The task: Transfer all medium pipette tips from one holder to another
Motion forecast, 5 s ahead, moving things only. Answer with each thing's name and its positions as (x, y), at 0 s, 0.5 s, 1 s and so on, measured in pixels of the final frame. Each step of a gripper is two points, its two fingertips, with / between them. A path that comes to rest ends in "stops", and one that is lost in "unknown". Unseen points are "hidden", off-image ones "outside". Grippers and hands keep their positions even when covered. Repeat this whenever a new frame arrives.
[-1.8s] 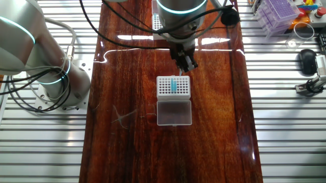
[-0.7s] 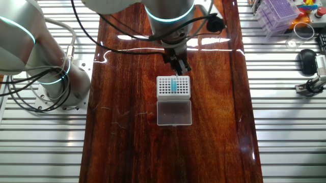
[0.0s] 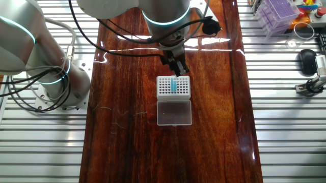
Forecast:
gripper: (177, 71)/(177, 73) (177, 72)/(177, 73) (175, 73)/(176, 74) (175, 73)/(176, 75) (175, 74)/(176, 75) (174, 71)/(177, 76) (174, 55)/(176, 59) (166, 34)/(168, 38) (166, 34)/(166, 36) (166, 32)/(166, 33) (166, 13)/(168, 17)

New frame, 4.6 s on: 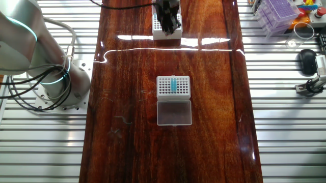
blue pipette tip: hidden (163, 16) (163, 16) (163, 16) (163, 16) (163, 16) (163, 16) (163, 16) (163, 16) (163, 13) (162, 9)
gripper: (165, 30)/(166, 31) (166, 12)/(168, 16) (164, 7)/(165, 10) (165, 8)/(166, 9) (165, 8)/(166, 11) (165, 11)/(167, 15) (163, 12)/(165, 15) (163, 13)/(164, 16) (163, 14)/(164, 16) (163, 11)/(164, 12) (162, 4)/(163, 5)

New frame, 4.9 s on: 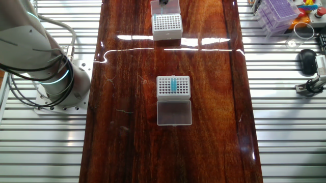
blue pipette tip: (162, 9) (164, 9) (165, 14) (167, 28) (170, 40) (175, 49) (181, 58) (187, 68) (185, 74) (183, 79) (181, 85)
gripper: (162, 5)/(163, 6) (164, 4)/(164, 6) (165, 8)/(166, 9) (165, 15)/(166, 17) (171, 35)/(172, 36) (171, 37)/(172, 38) (175, 47)/(176, 49) (190, 65)/(191, 66) (188, 75)/(189, 76) (185, 79)/(186, 80) (182, 80)/(183, 81)

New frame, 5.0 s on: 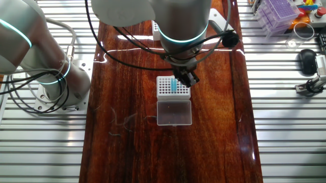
gripper: (182, 80)/(183, 81) (182, 81)/(183, 82) (179, 81)/(180, 82) (179, 81)/(180, 82) (179, 82)/(180, 83) (179, 81)/(181, 84) (178, 80)/(181, 85) (180, 66)/(180, 66) (175, 42)/(175, 42) (172, 34)/(173, 36) (172, 33)/(174, 37)

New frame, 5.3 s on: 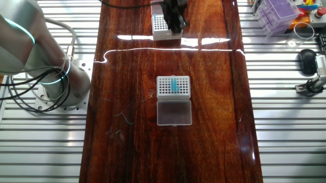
gripper: (170, 28)/(173, 32) (161, 8)/(165, 14) (155, 4)/(158, 11) (155, 10)/(156, 13) (155, 12)/(157, 16) (156, 13)/(157, 16) (155, 12)/(156, 16) (155, 13)/(157, 16) (155, 12)/(157, 17) (155, 12)/(158, 20) (156, 15)/(157, 19)

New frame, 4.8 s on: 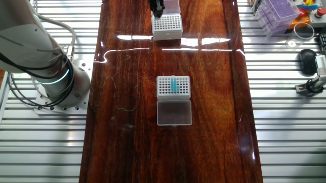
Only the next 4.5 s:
blue pipette tip: (154, 17) (154, 17) (154, 16) (154, 12) (157, 8) (164, 21) (167, 30) (168, 35) (171, 45) (180, 64)
gripper: (155, 13)/(158, 20) (156, 15)/(157, 19) (157, 16)/(157, 17) (155, 9)/(156, 10) (158, 4)/(159, 5) (166, 18)/(167, 19) (170, 29)/(171, 30) (170, 29)/(171, 30) (174, 42)/(174, 44) (185, 64)/(186, 65)

